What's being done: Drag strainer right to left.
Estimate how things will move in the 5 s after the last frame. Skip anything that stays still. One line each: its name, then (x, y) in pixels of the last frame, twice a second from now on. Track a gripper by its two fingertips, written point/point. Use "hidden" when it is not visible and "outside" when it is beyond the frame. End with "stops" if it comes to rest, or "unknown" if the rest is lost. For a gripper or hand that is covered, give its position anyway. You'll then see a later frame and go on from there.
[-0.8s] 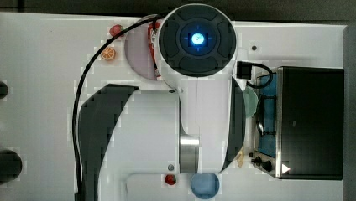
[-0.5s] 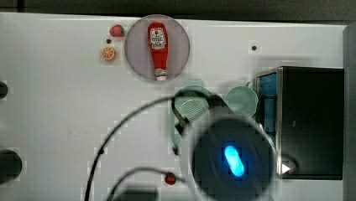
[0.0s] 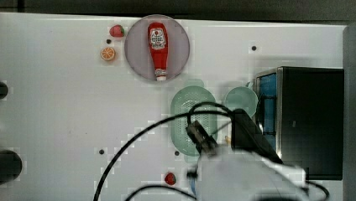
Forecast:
green oval strainer: (194, 120) (194, 120) (194, 120) (190, 120) (181, 120) (172, 117) (156, 119) (134, 120) (115, 119) (100, 119) (77, 123)
gripper: (224, 171)/(198, 134) (197, 137)/(184, 110) (185, 134)/(180, 109) (181, 133)/(178, 110) (174, 138)/(172, 116) (159, 135)/(157, 113) (140, 136)/(138, 114) (120, 137)/(119, 115) (104, 134)/(105, 112) (86, 131)/(86, 109) (60, 137)/(60, 114)

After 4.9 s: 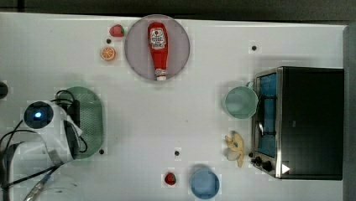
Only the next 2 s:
green oval strainer: (78, 123) (74, 123) (69, 123) stops
gripper: (66, 136)/(66, 114) (55, 136)/(55, 113) (63, 140)/(61, 117) (94, 107)/(78, 79) (228, 117)/(209, 84)

